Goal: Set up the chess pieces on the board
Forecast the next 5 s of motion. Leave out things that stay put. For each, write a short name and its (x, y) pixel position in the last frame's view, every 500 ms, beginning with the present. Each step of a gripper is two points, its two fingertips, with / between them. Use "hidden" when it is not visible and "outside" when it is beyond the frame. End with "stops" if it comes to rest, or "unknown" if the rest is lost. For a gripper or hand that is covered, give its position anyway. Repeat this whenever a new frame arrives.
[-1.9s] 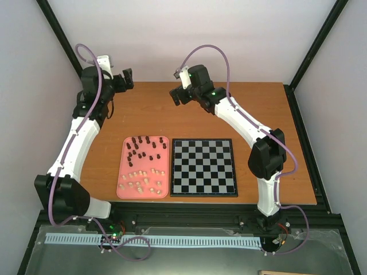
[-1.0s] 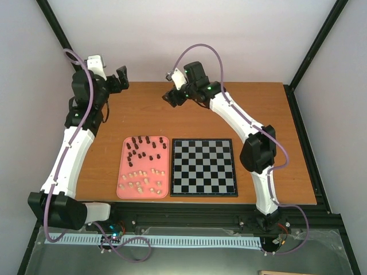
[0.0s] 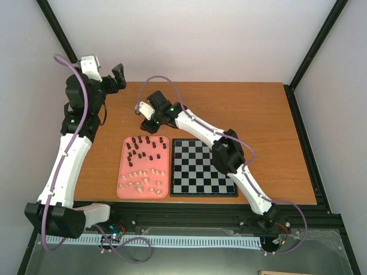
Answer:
robot's left gripper: (98, 69)/(122, 65) (98, 69)/(122, 66) (98, 69)/(122, 66) (98, 69)/(122, 66) (98, 69)/(122, 66) (98, 70)/(122, 66) (97, 70)/(121, 66) (97, 70)/(121, 66) (97, 70)/(121, 65) (96, 70)/(121, 65) (106, 66)/(128, 63)
robot's right gripper: (141, 130)/(147, 120) (137, 137)/(142, 128) (138, 138)/(142, 130) (137, 139)/(140, 132) (137, 141)/(140, 134) (138, 142)/(141, 135) (138, 140)/(140, 136) (139, 139)/(140, 137) (137, 135)/(138, 133) (154, 116)/(155, 114) (201, 121)/(203, 120)

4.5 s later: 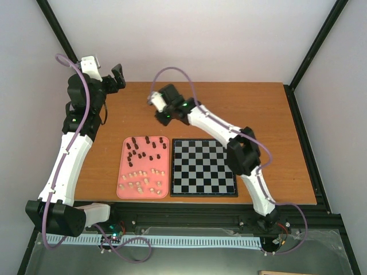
robot's left gripper: (96, 70)/(121, 65) (106, 66)/(129, 63) (115, 59)/(137, 58) stops
robot's right gripper: (157, 115)/(159, 113) (202, 122)/(204, 121) (221, 131)/(223, 130) (226, 139)/(228, 138) (229, 147)/(232, 146) (227, 158)/(230, 158) (228, 157)/(230, 157) (227, 156)/(229, 155) (227, 156)/(230, 156) (227, 162)/(235, 161) (224, 162)/(232, 160)

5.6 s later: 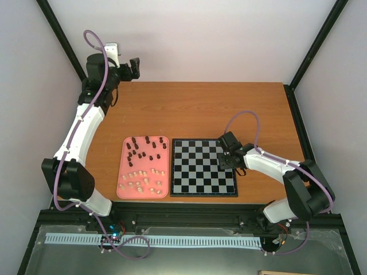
robot's right gripper: (223, 162)/(231, 160) (222, 162)/(230, 161) (222, 157)/(234, 155) (203, 134)/(214, 131) (161, 127)/(169, 120) (146, 137)/(151, 129) (142, 142)/(146, 135) (145, 139)/(147, 136) (149, 139)/(150, 137) (170, 119)/(172, 117) (208, 133)/(211, 131)

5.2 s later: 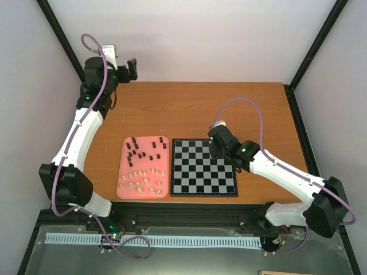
robot's right gripper: (216, 143)/(219, 142) (227, 159)/(230, 158) (229, 162)/(232, 161) (229, 162)/(232, 161) (229, 162)/(232, 161) (228, 162)/(231, 162) (228, 164)/(231, 164) (230, 163)/(233, 163) (229, 162)/(232, 162) (225, 163)/(233, 162) (219, 155)/(239, 151)

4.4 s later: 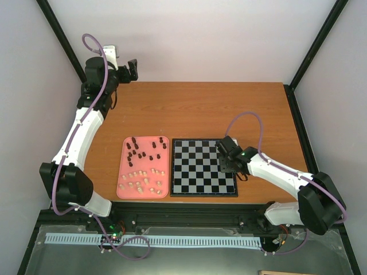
robot's right gripper: (226, 163)/(233, 162) (222, 159)/(237, 157) (213, 145)/(236, 140) (186, 129)/(205, 122) (156, 131)/(167, 123) (146, 140)/(155, 131) (147, 145)/(153, 138) (149, 146)/(154, 140) (151, 146)/(155, 142) (155, 144)/(156, 142) (170, 125)/(172, 124)

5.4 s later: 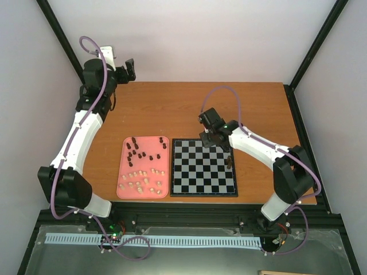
robot's right gripper: (209, 137)/(210, 136) (223, 146)/(225, 146) (227, 150)/(229, 150) (226, 151)/(228, 151) (227, 151)/(229, 151) (226, 152)/(229, 151) (226, 153)/(230, 153) (224, 152)/(231, 151) (217, 135)/(227, 132) (176, 122)/(186, 117) (157, 136)/(165, 129)

